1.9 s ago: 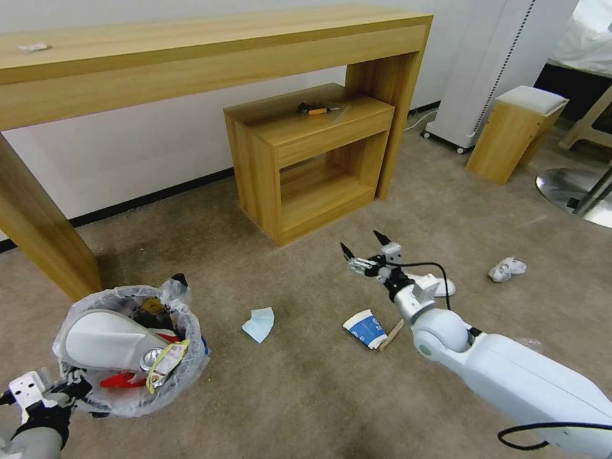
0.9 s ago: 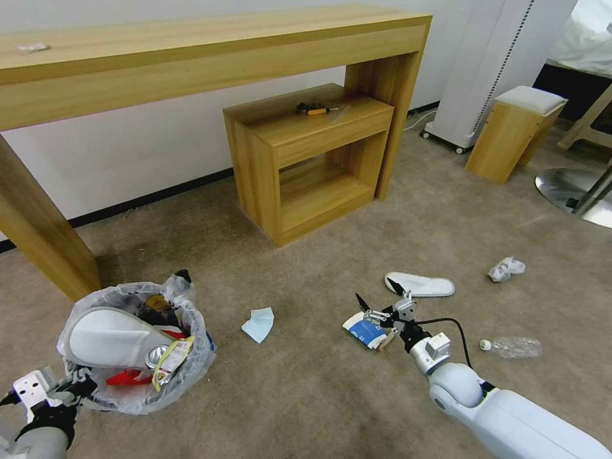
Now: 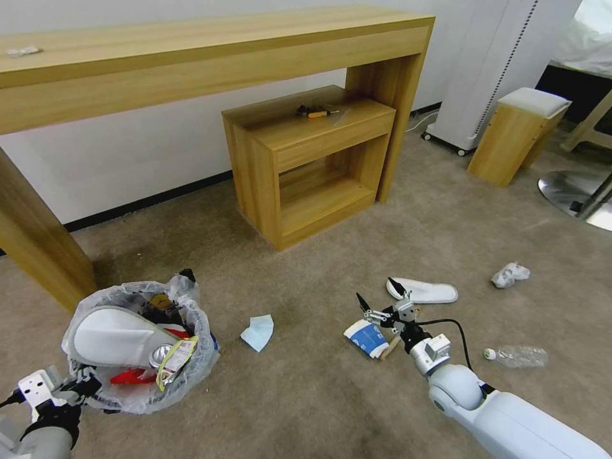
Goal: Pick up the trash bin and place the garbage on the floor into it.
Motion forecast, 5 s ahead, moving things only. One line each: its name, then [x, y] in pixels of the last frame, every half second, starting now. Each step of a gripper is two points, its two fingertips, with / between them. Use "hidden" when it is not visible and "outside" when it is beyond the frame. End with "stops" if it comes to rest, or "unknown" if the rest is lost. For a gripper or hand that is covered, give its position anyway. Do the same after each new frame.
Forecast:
trash bin with plastic liner: [141, 345] [137, 340] [138, 334] [139, 332] [142, 333] [141, 332] stops
robot's left gripper: [95, 357]/[95, 357] [91, 352]/[91, 352] [92, 345]/[93, 345] [93, 344]/[93, 344] [96, 346]/[96, 346] [96, 344]/[96, 344] [93, 342]/[94, 342] stops
robot's right gripper: [389, 280]/[357, 295] [370, 287]/[340, 304] [337, 305]/[311, 324] [323, 324]/[299, 345] [299, 332]/[276, 354] [286, 326]/[261, 345] [295, 331]/[271, 349] [290, 329]/[267, 347] [283, 329]/[260, 348] [278, 330]/[254, 348] [291, 327]/[269, 346]

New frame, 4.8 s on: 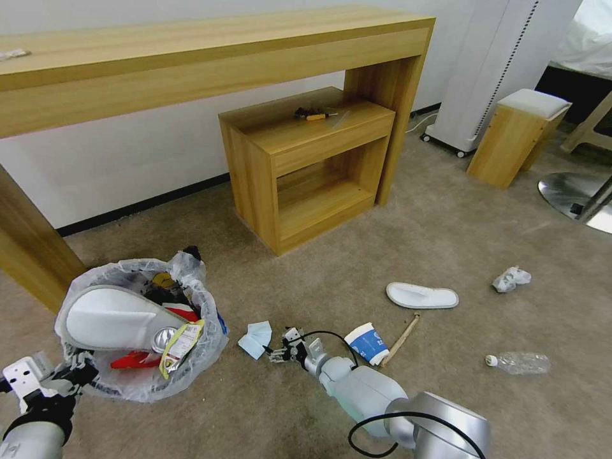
robot's right gripper: [287, 328]/[265, 347] [294, 325]/[272, 344] [284, 319]/[262, 338] [277, 324]/[254, 344] [284, 326]/[262, 345] [280, 324]/[257, 343] [276, 330]/[254, 349] [273, 318]/[251, 339] [275, 285]/[251, 306] [286, 280]/[262, 300] [282, 281]/[257, 301]

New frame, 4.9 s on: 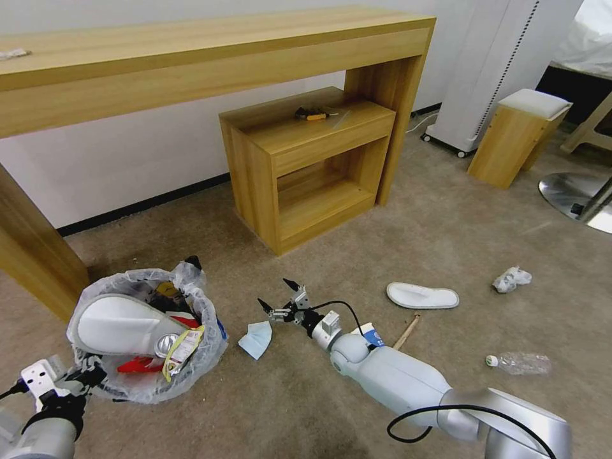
light blue face mask: [256, 339] [256, 344] [255, 348] [254, 358] stops
robot's right gripper: [284, 281]/[259, 301] [280, 282]/[256, 302] [280, 283]/[256, 303] [280, 285]/[255, 305] [287, 308]/[264, 328] [288, 330]/[267, 351] [284, 340]/[262, 363] [277, 338]/[256, 359] [276, 347]/[259, 364] [270, 349]/[259, 360] [267, 350]/[261, 357]

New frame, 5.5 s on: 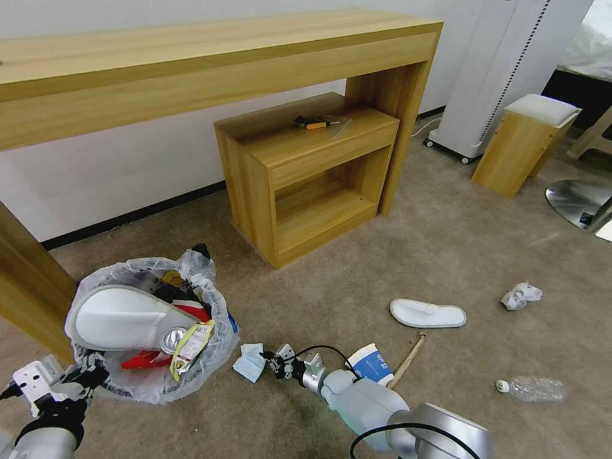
trash bin with plastic liner: [153, 328] [158, 342] [164, 356] [169, 369] [175, 382] [181, 381] stops
light blue face mask: [251, 362] [253, 350] [255, 339] [281, 318] [307, 297] [324, 268] [286, 280] [236, 302] [208, 327] [195, 353] [186, 377]
robot's left gripper: [104, 339]/[105, 339] [103, 345]/[104, 345] [117, 364]/[117, 364] [128, 383]/[128, 383] [132, 392]/[132, 392] [136, 384]/[136, 384] [142, 388]/[142, 388] stops
robot's right gripper: [261, 354]/[261, 354] [234, 353]/[234, 353] [266, 334]/[266, 334] [309, 314]/[309, 314] [324, 292]/[324, 292] [349, 262]/[349, 262] [300, 264]/[299, 264] [249, 291]/[249, 291] [223, 332]/[223, 332] [212, 347]/[212, 347] [202, 366]/[202, 366]

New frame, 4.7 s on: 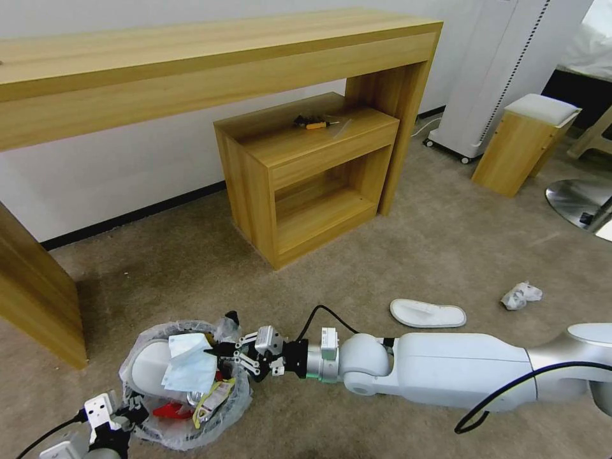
trash bin with plastic liner: [186, 383] [184, 382] [183, 383] [186, 388] [184, 382] [177, 369] [173, 357] [176, 348] stops
light blue face mask: [190, 363] [184, 385] [194, 398] [206, 399] [208, 392] [204, 378] [201, 366] [205, 358] stops
robot's left gripper: [143, 386]/[143, 386] [141, 386]/[141, 386] [140, 387]/[140, 387] [144, 392]/[144, 392] [139, 386]/[139, 386] [136, 383]/[136, 382] [128, 362]/[128, 362] [132, 353]/[132, 353] stops
robot's right gripper: [207, 353]/[207, 354] [199, 372]/[199, 372] [198, 365]/[192, 387] [203, 332]/[186, 383] [226, 265]/[197, 305] [271, 234]/[240, 260] [369, 232]/[336, 245] [424, 236]/[387, 244] [441, 243]/[404, 247] [444, 244]/[409, 246] [447, 244]/[412, 247]

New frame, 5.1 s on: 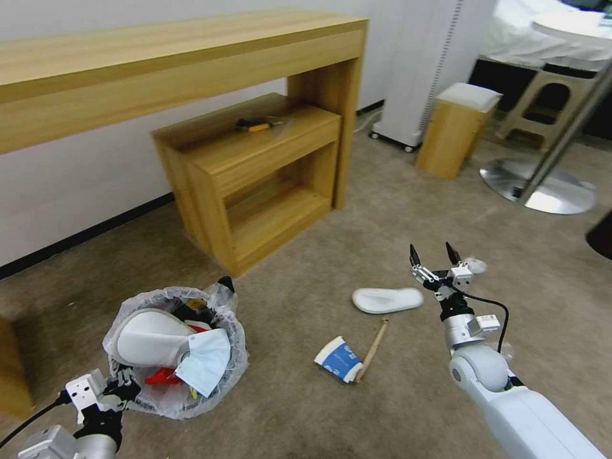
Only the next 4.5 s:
robot's right gripper: [446, 245]/[411, 247] [444, 245]/[409, 248] [441, 246]/[407, 250] [439, 248]/[405, 252] [447, 252]/[412, 257] [448, 256]/[413, 262] [438, 271]/[405, 278] [411, 306]/[380, 321] [394, 335]/[366, 355] [363, 343]/[337, 366]

